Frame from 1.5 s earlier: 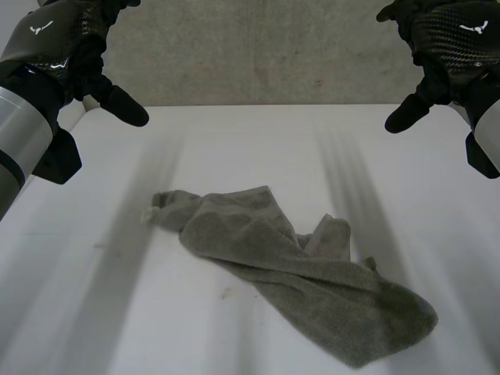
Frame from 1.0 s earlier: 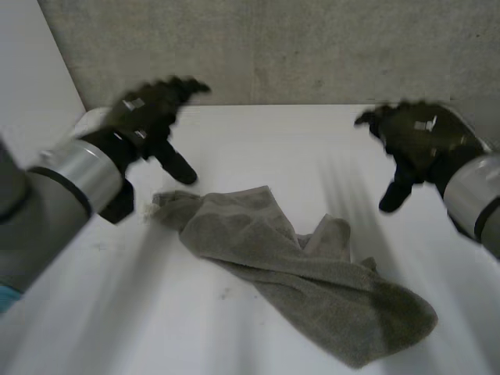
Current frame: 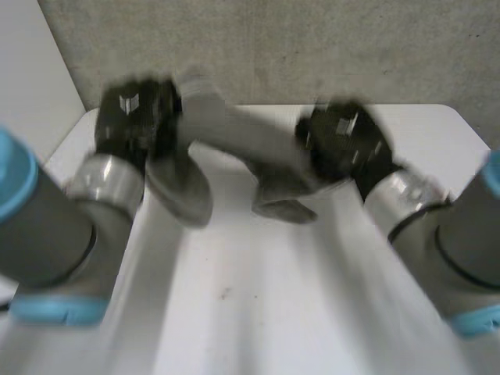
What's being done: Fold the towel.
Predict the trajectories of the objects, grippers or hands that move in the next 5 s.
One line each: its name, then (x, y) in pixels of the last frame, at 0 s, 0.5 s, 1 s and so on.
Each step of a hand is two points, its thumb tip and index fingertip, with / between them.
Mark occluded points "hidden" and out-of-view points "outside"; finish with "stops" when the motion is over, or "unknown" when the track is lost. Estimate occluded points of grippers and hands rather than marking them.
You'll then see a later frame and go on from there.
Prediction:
grey towel: (238, 155) (246, 205) (254, 256) (253, 256) (238, 248) (229, 258) (231, 259) (233, 259) (233, 259) (236, 249) (217, 230)
left hand: (166, 153)/(177, 125) (184, 205)/(206, 168) (202, 258)/(236, 211) (198, 258)/(227, 221) (173, 200)/(199, 159) (152, 207)/(187, 140) (173, 256)/(215, 192) (205, 274)/(236, 241) (202, 283)/(235, 248) (184, 251)/(215, 218) (145, 224)/(177, 177)
right hand: (320, 173)/(302, 143) (339, 233)/(312, 182) (357, 292)/(322, 221) (355, 296)/(320, 227) (361, 287)/(329, 217) (331, 293)/(299, 223) (330, 297)/(299, 229) (349, 304)/(317, 235) (350, 306)/(317, 237) (350, 298)/(318, 230) (320, 268)/(297, 215)

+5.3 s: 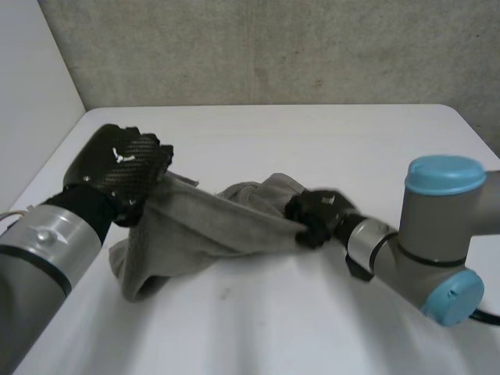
grey towel: (207, 226) (262, 78) (252, 219) (264, 217) (257, 197) (245, 157) (242, 130) (246, 178) (250, 214) (248, 219) (248, 219)
left hand: (133, 220)/(164, 172) (105, 26)/(125, 4) (150, 296)/(172, 262) (142, 258)/(162, 220) (111, 179)/(130, 141) (99, 85)/(116, 53) (122, 93)/(133, 70) (136, 226)/(148, 176) (152, 282)/(171, 222) (160, 282)/(184, 214) (177, 285)/(200, 215)
right hand: (303, 240)/(290, 215) (348, 77)/(334, 47) (344, 267)/(325, 246) (366, 273)/(353, 252) (409, 207)/(392, 184) (433, 99)/(416, 75) (396, 87)/(385, 68) (378, 206)/(363, 192) (381, 255)/(365, 244) (380, 258)/(365, 248) (379, 260)/(365, 250)

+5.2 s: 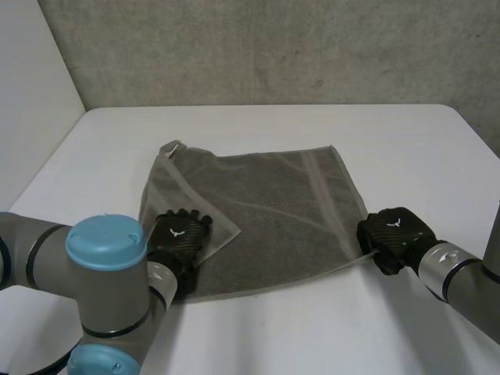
grey towel: (248, 219) (247, 209) (235, 221) (237, 224) (238, 224) (238, 224) (237, 216) (246, 215) (252, 216) stops
left hand: (186, 289)/(209, 223) (132, 250)/(135, 195) (96, 254)/(91, 192) (88, 245)/(91, 172) (82, 253)/(86, 180) (82, 258)/(86, 185) (91, 260)/(100, 186) (158, 280)/(189, 206) (132, 284)/(171, 230) (149, 271)/(183, 226) (157, 269)/(189, 227)
right hand: (379, 260)/(365, 251) (379, 260)/(364, 247) (380, 261)/(368, 255) (362, 278)/(343, 246) (340, 293)/(321, 262) (335, 284)/(321, 260) (342, 251)/(329, 234) (373, 238)/(359, 223) (384, 235)/(372, 222) (381, 240)/(368, 228) (380, 241)/(368, 229)

